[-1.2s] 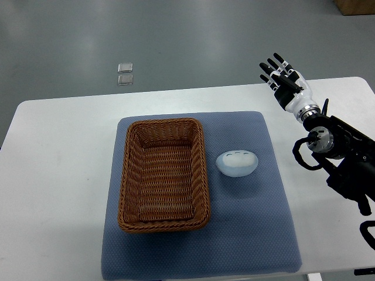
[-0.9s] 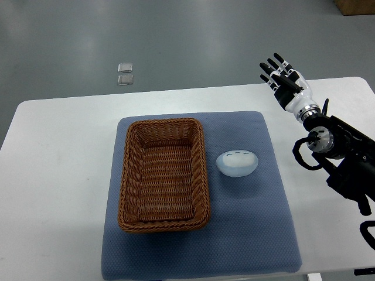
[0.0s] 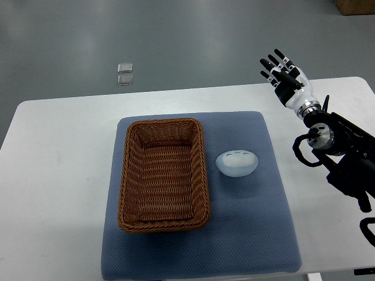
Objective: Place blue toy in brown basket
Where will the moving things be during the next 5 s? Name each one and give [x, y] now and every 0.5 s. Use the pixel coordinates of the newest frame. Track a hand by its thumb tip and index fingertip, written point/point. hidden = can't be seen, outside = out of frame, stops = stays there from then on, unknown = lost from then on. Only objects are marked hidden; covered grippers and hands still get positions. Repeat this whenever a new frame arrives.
light blue plush toy: [237, 163] [237, 163] [237, 163] [237, 163] [237, 163] [238, 165] [240, 167] [245, 170] [246, 165] [226, 134] [187, 124]
black and white robot hand: [272, 71]/[275, 50] [257, 62]/[269, 35] [255, 98]/[243, 61] [255, 134]/[226, 100] [254, 163]/[221, 135] [247, 175]/[217, 154] [238, 176]/[216, 164] [234, 174]/[223, 171] [233, 166]/[224, 166] [212, 135]/[204, 135] [172, 124]/[163, 124]

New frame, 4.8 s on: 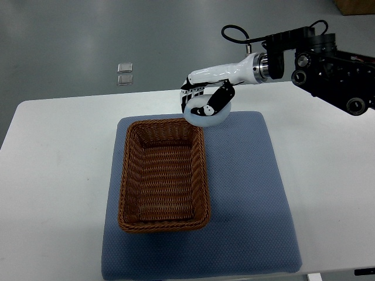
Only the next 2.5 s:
light blue plush toy: [207, 111] [157, 145] [150, 166] [151, 195] [152, 206] [153, 207]
black and white robot hand: [192, 111]/[183, 111] [141, 144]/[133, 143] [142, 157]/[126, 146] [151, 120]/[133, 85] [186, 92]/[175, 55] [238, 70]/[239, 44]

